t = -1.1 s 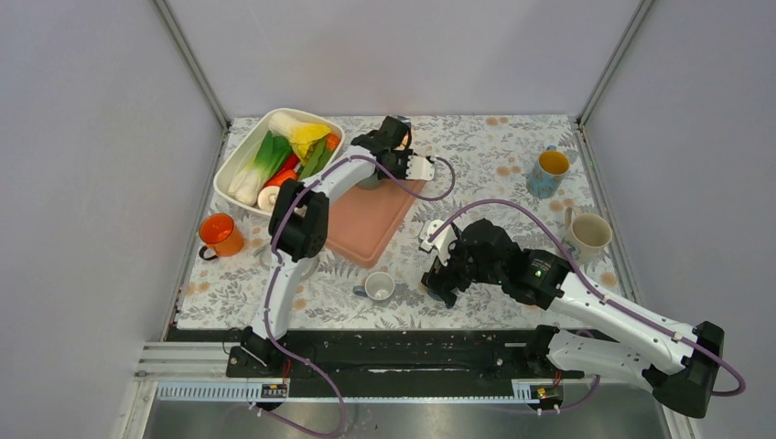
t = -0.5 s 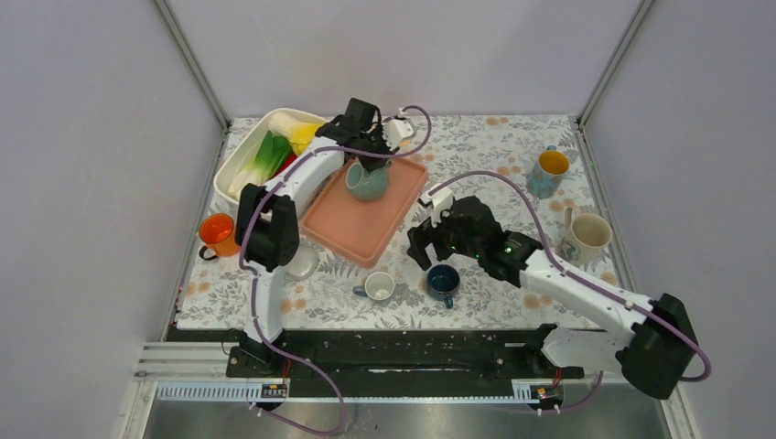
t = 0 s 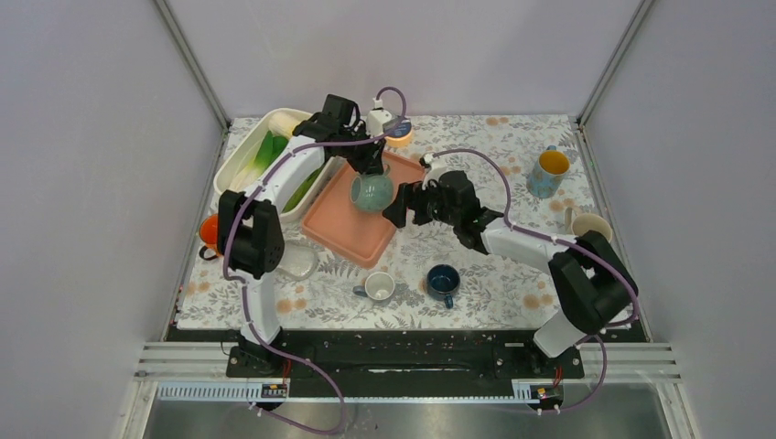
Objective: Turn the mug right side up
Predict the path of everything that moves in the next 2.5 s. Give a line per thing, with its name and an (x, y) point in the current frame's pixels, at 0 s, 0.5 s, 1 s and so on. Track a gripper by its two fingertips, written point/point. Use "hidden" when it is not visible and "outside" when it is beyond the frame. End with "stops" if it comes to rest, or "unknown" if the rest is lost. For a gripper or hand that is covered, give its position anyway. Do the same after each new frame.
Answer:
grey-green mug: (372, 192) (385, 189) hidden (510, 246) stops
robot's left gripper: (379, 167)/(383, 171) (387, 165)/(390, 168) (368, 149)/(383, 170) (326, 169)/(347, 192) (294, 203)/(322, 216) (265, 210)/(299, 210)
robot's right gripper: (384, 213)/(408, 205) (373, 197)/(383, 193) (405, 206)/(407, 205) (480, 229)/(483, 229) (486, 244)/(496, 244) (484, 225)/(518, 224)

